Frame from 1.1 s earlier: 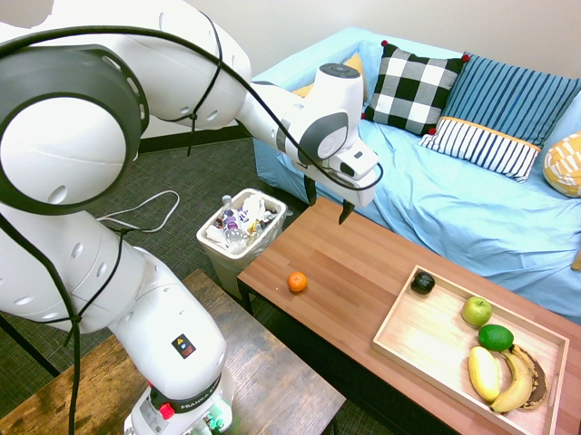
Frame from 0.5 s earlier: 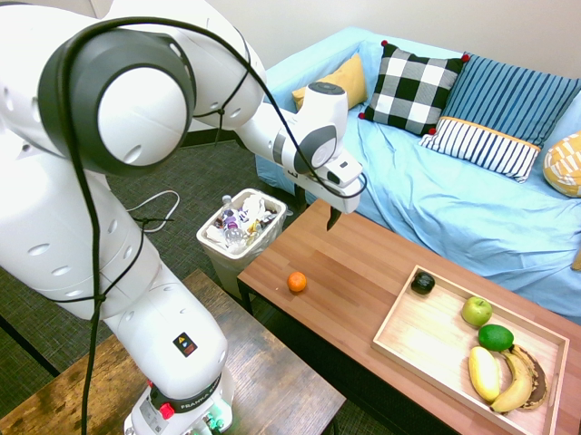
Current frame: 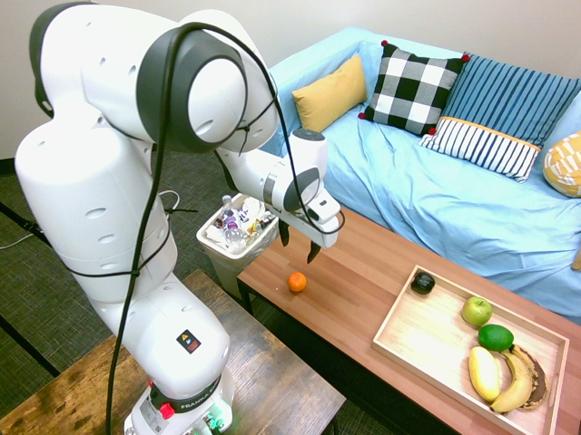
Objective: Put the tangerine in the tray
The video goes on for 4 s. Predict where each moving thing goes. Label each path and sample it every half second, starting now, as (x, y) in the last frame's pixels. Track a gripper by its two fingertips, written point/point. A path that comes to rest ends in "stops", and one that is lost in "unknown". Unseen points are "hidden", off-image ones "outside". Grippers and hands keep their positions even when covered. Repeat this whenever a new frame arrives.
orange tangerine: (297, 282) (297, 282) (297, 282) (296, 282) (300, 279) (365, 261) (447, 306) (457, 325) (443, 334)
robot gripper with black fingers: (285, 246)/(308, 263) (284, 271)/(306, 287) (282, 279)/(302, 296) (286, 282)/(302, 293) (292, 277)/(304, 288) (357, 259)/(369, 271) (438, 304)/(452, 318) (447, 324)/(461, 337) (433, 332)/(447, 346)

